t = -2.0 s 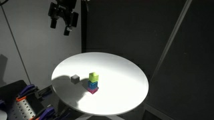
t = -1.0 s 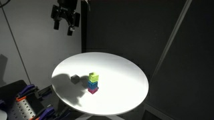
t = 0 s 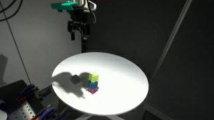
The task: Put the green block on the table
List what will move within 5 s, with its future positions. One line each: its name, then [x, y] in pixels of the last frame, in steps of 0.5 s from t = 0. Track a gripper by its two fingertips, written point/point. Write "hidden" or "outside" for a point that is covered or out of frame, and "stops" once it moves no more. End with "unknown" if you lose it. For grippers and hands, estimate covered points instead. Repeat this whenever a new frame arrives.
gripper: [83, 44]/[73, 41] [88, 51]/[78, 48] [92, 56]/[84, 53] [93, 61]/[86, 57] [93, 64]/[86, 60] [93, 64]/[87, 59] [93, 64]/[87, 59] [93, 65]/[87, 60] [95, 66]/[89, 61] [97, 67]/[91, 62] [97, 71]/[91, 66]

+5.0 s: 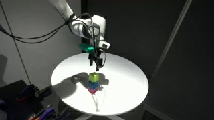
green block: [94, 77] [94, 77] [94, 77] [94, 77] [94, 77] [94, 75] [94, 71] [92, 65] [89, 61] [86, 60] [85, 61]
gripper: [97, 71]/[91, 66] [98, 74]/[92, 69] [98, 76]/[92, 71] [97, 78]/[92, 73] [96, 79]/[93, 76] [97, 77]/[94, 74] [97, 73]/[94, 70] [95, 66]/[91, 64] [92, 62]/[88, 60] [88, 61]/[84, 59] [88, 61]/[84, 59]

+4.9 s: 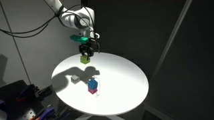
green block: [85, 59] [85, 64] [85, 68] [84, 73] [84, 76] [84, 78] [85, 83] [87, 85] stops
gripper: [88, 60]/[84, 59] [87, 63]/[83, 61] [88, 68]/[84, 66] [87, 74]/[83, 71] [87, 77]/[83, 75] [86, 80]/[83, 77] [87, 81]/[83, 77] [89, 81]/[83, 77] [88, 81]/[82, 76] [86, 76]/[80, 72] [86, 69]/[80, 65]

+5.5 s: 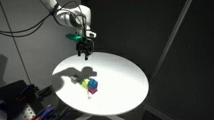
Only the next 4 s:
gripper: [86, 60]/[80, 56] [84, 54]/[78, 50] [82, 49]/[76, 45] [79, 47]/[73, 43] [79, 45]/[72, 41] [79, 44]/[73, 40] [78, 42]/[71, 38] stops

